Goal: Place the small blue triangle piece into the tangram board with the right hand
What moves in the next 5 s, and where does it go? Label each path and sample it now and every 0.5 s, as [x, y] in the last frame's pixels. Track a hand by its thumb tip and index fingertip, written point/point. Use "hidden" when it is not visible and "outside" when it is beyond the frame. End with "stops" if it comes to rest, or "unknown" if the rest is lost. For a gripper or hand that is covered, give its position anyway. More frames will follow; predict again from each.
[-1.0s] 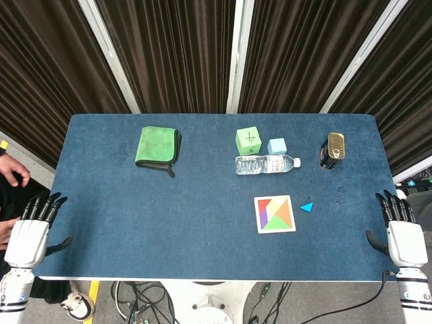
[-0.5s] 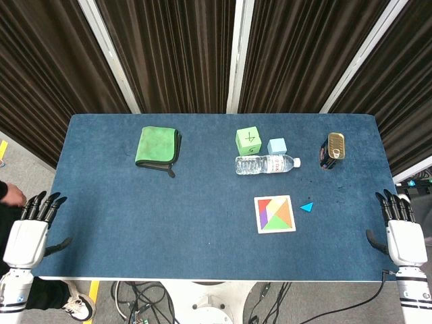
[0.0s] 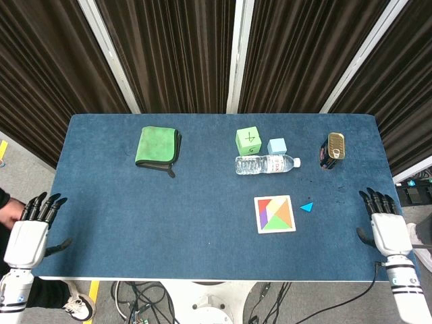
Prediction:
small blue triangle piece: [307, 207] [307, 207] [307, 207] [307, 207] [307, 207] [307, 207] [307, 208] [306, 204] [296, 198] [292, 200] [283, 201]
left robot hand: [72, 239]/[67, 198] [70, 239]/[66, 199] [70, 240]/[65, 199] [69, 240]/[64, 200] [68, 240]/[63, 200] [69, 240]/[65, 200] [69, 240]/[65, 200] [67, 241]/[63, 200] [66, 242]/[61, 200] [63, 242]/[58, 200] [61, 242]/[55, 200]
right robot hand: [358, 228]/[359, 192] [337, 215]/[328, 181] [320, 219]/[308, 188] [311, 214]/[301, 195] [310, 213]/[302, 199] [311, 212]/[304, 202] [311, 212]/[305, 203] [308, 209]/[304, 199] [298, 204]/[294, 194] [294, 205]/[291, 195] [284, 207]/[282, 197]
human hand on the left: [16, 221]/[22, 218] [15, 176]/[22, 171] [22, 201]/[19, 194] [19, 206]/[16, 199] [24, 184]/[23, 178] [21, 198]/[25, 193] [18, 207]/[22, 202] [29, 184]/[33, 179] [26, 200]/[31, 198] [22, 205]/[30, 201] [31, 184]/[35, 180]

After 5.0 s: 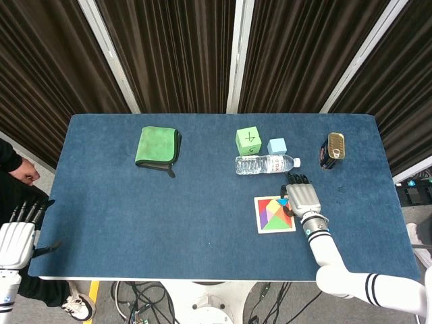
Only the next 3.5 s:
right robot hand: [284, 207]/[282, 197] [282, 207]/[279, 198] [281, 206]/[278, 197] [280, 206]/[278, 197] [281, 205]/[278, 197] [282, 206]/[279, 193] [284, 204]/[278, 175] [286, 202]/[281, 171]
human hand on the left: [31, 184]/[35, 180] [21, 203]/[29, 199] [19, 209]/[28, 206] [28, 195]/[34, 192] [22, 205]/[31, 202] [22, 208]/[31, 204] [26, 202]/[33, 198] [22, 207]/[31, 203]

